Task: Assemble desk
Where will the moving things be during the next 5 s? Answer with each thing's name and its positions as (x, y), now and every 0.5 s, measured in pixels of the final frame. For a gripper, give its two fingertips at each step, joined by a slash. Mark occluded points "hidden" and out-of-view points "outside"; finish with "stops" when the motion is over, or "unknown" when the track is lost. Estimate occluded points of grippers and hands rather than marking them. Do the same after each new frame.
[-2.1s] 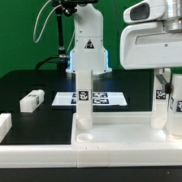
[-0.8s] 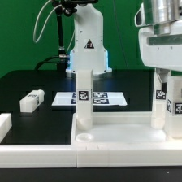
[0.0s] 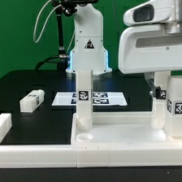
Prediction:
gripper: (159, 95)/outside (165, 97)/outside (169, 95)/outside (176, 95)/(180, 99) (165, 92)/outside (160, 94)/outside (164, 96)/outside (171, 95)/outside (177, 95)/outside (173, 94)/outside (169, 97)/outside

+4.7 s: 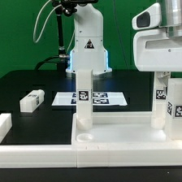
gripper: (174, 95)/outside (161, 97)/outside (171, 97)/outside (172, 97)/outside (170, 96)/outside (169, 96)/outside (165, 94)/outside (161, 98)/outside (162, 100)/outside (170, 98)/outside (169, 97)/outside

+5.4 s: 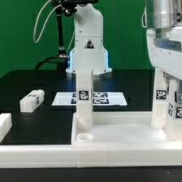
gripper: (175, 97)/(180, 101) (177, 97)/(179, 101) (174, 93)/(180, 102) (153, 70)/(161, 74) (153, 71)/(162, 75) (106, 56)/(125, 54) (94, 55)/(122, 52) (41, 61)/(72, 57) (23, 68)/(54, 65) (9, 100)/(35, 98) (14, 98)/(39, 96)

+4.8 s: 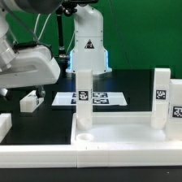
white desk leg: (32, 101) (32, 101) (32, 101) (30, 101) (28, 101) (34, 89) (34, 86) (28, 74) (22, 63) (64, 75) (80, 84)
gripper: (12, 99)/(38, 96) (19, 98)/(43, 96) (16, 101)/(39, 99) (12, 103)/(35, 102) (18, 103)/(28, 103) (22, 98)/(32, 98) (24, 81)/(35, 81) (15, 54)/(30, 53) (7, 54)/(22, 53) (59, 54)/(77, 53) (70, 63)/(87, 63)

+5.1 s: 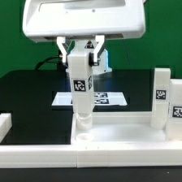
white desk leg: (82, 85) (84, 89) (86, 93) (88, 97) (87, 100) (85, 102) (85, 105) (85, 107) (86, 109) stops
gripper: (72, 65)/(89, 64) (78, 60)/(95, 59) (86, 69)/(104, 68) (81, 74)/(98, 74) (78, 79)/(95, 79) (78, 78)/(95, 79) (76, 84)/(92, 85) (79, 89)/(96, 89) (71, 89)/(103, 90) (68, 89)/(106, 91) (58, 85)/(96, 87)

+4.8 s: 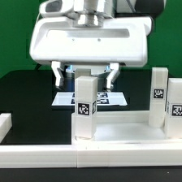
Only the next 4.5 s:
gripper: (66, 89)/(103, 91) (64, 88)/(101, 88) (70, 91)/(101, 92) (78, 91)/(92, 93) (84, 91)/(88, 94) (83, 91)/(86, 95) (78, 93)/(103, 97) (72, 98)/(109, 96) (80, 97)/(95, 98) (92, 97)/(95, 102)

